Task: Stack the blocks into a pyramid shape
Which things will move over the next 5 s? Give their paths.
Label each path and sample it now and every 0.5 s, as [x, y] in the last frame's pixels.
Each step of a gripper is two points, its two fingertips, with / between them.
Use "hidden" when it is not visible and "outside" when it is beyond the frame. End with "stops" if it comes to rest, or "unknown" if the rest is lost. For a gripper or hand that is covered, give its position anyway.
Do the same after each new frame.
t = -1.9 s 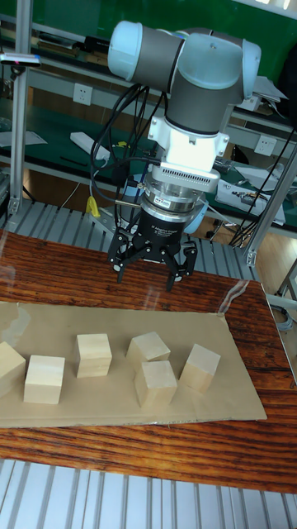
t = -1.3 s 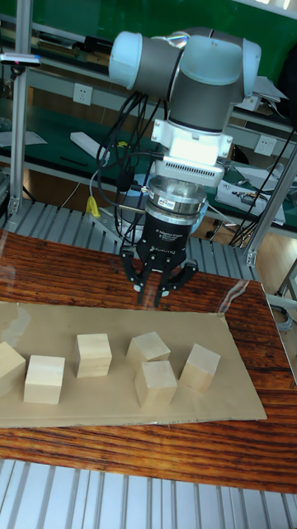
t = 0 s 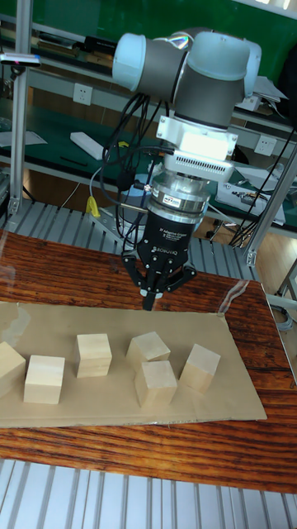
black two-finger gripper: [145, 309]/[149, 310] [144, 309]/[148, 310] [145, 309]/[149, 309] [146, 308]/[150, 309] [137, 311]/[141, 311] [122, 314]/[126, 314] [110, 315]/[114, 315] [104, 319]/[108, 319] [97, 323]/[102, 323] [96, 324]/[100, 323] [94, 333]/[98, 332]

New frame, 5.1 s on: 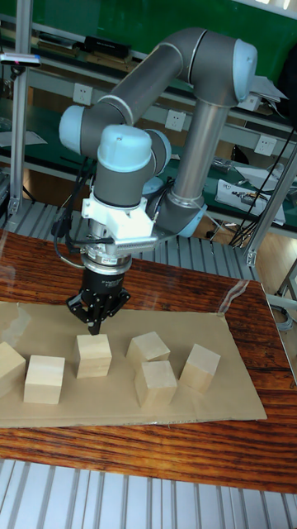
light wooden cube: [93, 356] [83, 351] [83, 351] [83, 351] [83, 351] [83, 351] [83, 351] [86, 356] [89, 362] [92, 367] [93, 373]
black two-finger gripper: [93, 335]/[97, 334] [85, 322]/[89, 322] [81, 311]/[84, 310] [76, 306]/[79, 305] [72, 313]/[76, 312] [70, 320]/[74, 319] [71, 325]/[75, 324] [75, 333]/[79, 332] [80, 341]/[84, 340] [85, 348]/[89, 347] [101, 350]/[105, 350]

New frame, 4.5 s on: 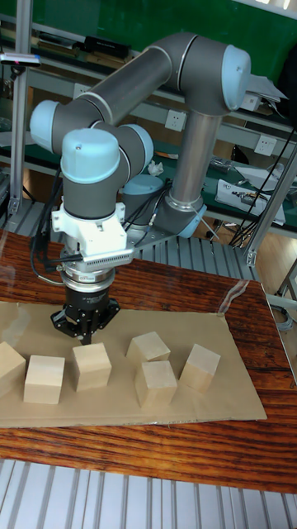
light wooden cube: [92, 367] [93, 373] [95, 379] [95, 381] [95, 381] [83, 382] [73, 384] [70, 383] [67, 382] stops
pale wooden cube: [44, 380] [44, 380] [44, 380] [44, 380] [44, 380] [42, 380] [38, 380] [35, 380] [32, 380] stops
tan wooden cube: [6, 370] [6, 370] [6, 370] [6, 370] [6, 370] [5, 370] [3, 370] [1, 371] stops
black two-finger gripper: [85, 348]/[89, 347] [101, 350]/[105, 350] [117, 353]/[121, 352] [120, 364]/[124, 364] [116, 375]/[120, 375] [104, 379]/[109, 379] [95, 382]/[99, 382] [98, 378]/[102, 378] [103, 372]/[107, 372] [82, 354]/[86, 354] [61, 337]/[65, 337]

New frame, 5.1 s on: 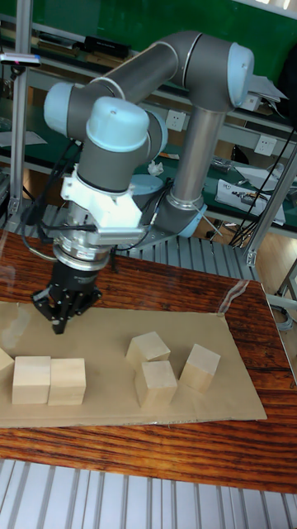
pale wooden cube: [32, 380] [32, 380] [32, 380] [32, 380] [32, 380] [32, 380] [32, 380] [32, 380] [33, 380] [34, 380] [38, 380]
tan wooden cube: [0, 372] [0, 372] [0, 372] [0, 372] [0, 372] [0, 372] [0, 372] [0, 372] [0, 373] [1, 376] [3, 379]
black two-finger gripper: [57, 333]/[61, 333] [39, 325]/[44, 325] [45, 330]/[49, 330] [30, 330]/[35, 331] outside outside outside outside outside outside outside

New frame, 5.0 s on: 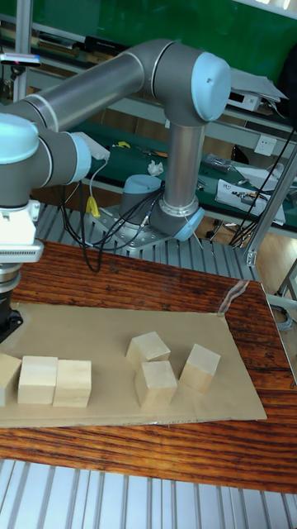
tan wooden cube: [3, 379] [5, 380] [7, 382] stops
black two-finger gripper: outside outside outside outside outside [0, 419]/[0, 420] [0, 420]/[0, 421] [0, 420]/[1, 420] [0, 417]/[3, 417] [1, 413]/[5, 413] [2, 410]/[7, 410]

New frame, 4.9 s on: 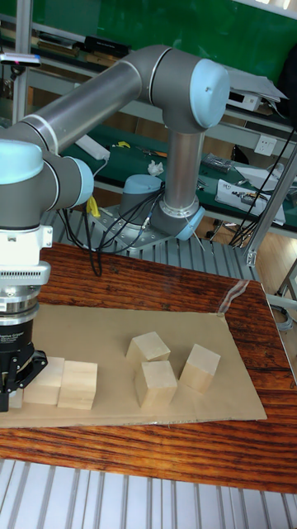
black two-finger gripper: [1, 411]/[6, 411] [6, 408]/[10, 408] [11, 403]/[16, 403] [19, 395]/[24, 395] [28, 386]/[32, 386] [36, 377]/[41, 377] [48, 371]/[56, 371] [64, 369]/[80, 367] [80, 366]/[104, 363] [96, 359]/[129, 355] [114, 350]/[151, 345]

